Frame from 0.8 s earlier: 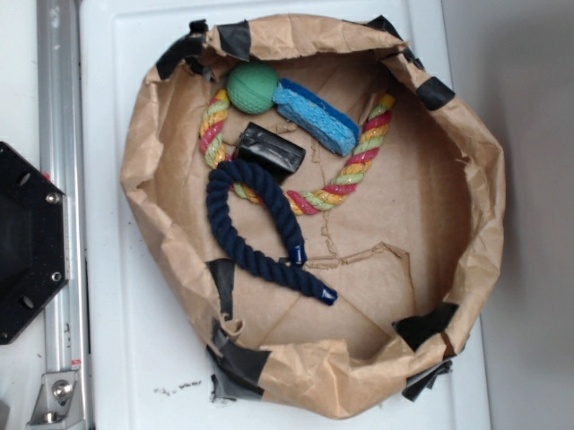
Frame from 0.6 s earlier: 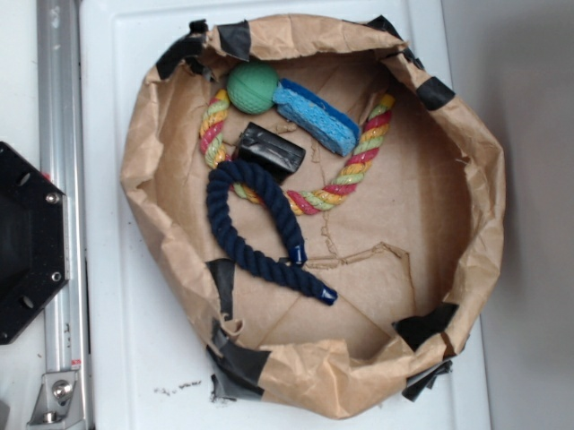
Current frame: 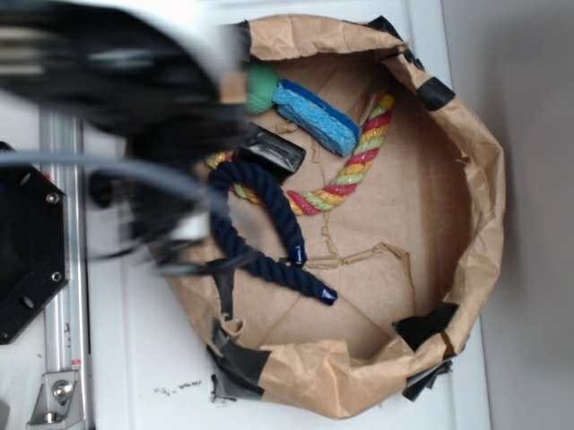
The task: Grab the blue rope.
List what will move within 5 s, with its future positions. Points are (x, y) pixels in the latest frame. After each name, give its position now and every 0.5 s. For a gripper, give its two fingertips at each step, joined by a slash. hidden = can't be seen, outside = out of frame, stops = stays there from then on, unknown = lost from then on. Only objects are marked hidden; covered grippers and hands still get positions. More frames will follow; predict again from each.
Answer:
dark blue rope: (256, 231) (256, 231) (256, 231) (256, 231) (254, 234) (245, 250) (240, 252) (241, 251) (243, 253) (247, 249) (255, 240)
multicolored rope: (296, 161) (296, 161) (296, 161) (296, 161) (296, 164) (284, 191) (264, 198) (260, 196) (262, 198) hidden hidden
blue sponge: (317, 116) hidden hidden hidden hidden (326, 133) (320, 117) (317, 110) (315, 111) (318, 108) (325, 104)
black box: (270, 152) (270, 152) (270, 152) hidden hidden hidden (231, 179) hidden hidden hidden hidden
black robot gripper: (151, 150)/(219, 161) (237, 128)/(303, 142) (277, 128)/(341, 143) (249, 155)/(313, 171) (251, 156)/(310, 171) (233, 188)/(287, 202) (234, 193)/(293, 213) (262, 210)/(319, 235) (275, 232)/(328, 260) (282, 227)/(337, 252) (310, 213)/(370, 233)

